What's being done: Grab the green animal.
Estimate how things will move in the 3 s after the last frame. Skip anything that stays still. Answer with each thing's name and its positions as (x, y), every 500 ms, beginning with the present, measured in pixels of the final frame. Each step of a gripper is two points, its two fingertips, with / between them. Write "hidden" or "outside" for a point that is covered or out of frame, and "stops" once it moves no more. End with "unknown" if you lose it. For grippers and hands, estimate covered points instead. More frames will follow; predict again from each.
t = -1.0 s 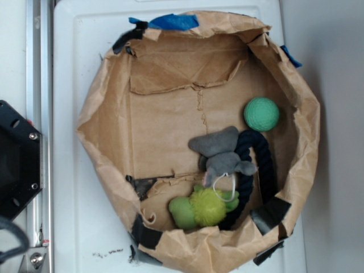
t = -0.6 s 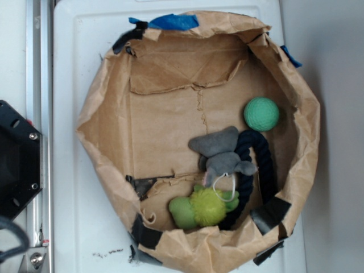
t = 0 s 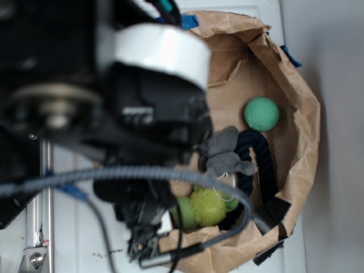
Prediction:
green plush animal: (203, 208) (203, 208) (203, 208) (205, 215) hidden hidden (196, 147)
green ball: (262, 114) (262, 114) (262, 114) (257, 113) (254, 111) (254, 111) (257, 112)
robot's right gripper: (133, 143)/(144, 223) (165, 104)/(173, 163) (178, 150)/(183, 205) (178, 199)/(181, 255) (201, 209)/(204, 261) (207, 206)/(210, 243) (197, 146)/(197, 186)

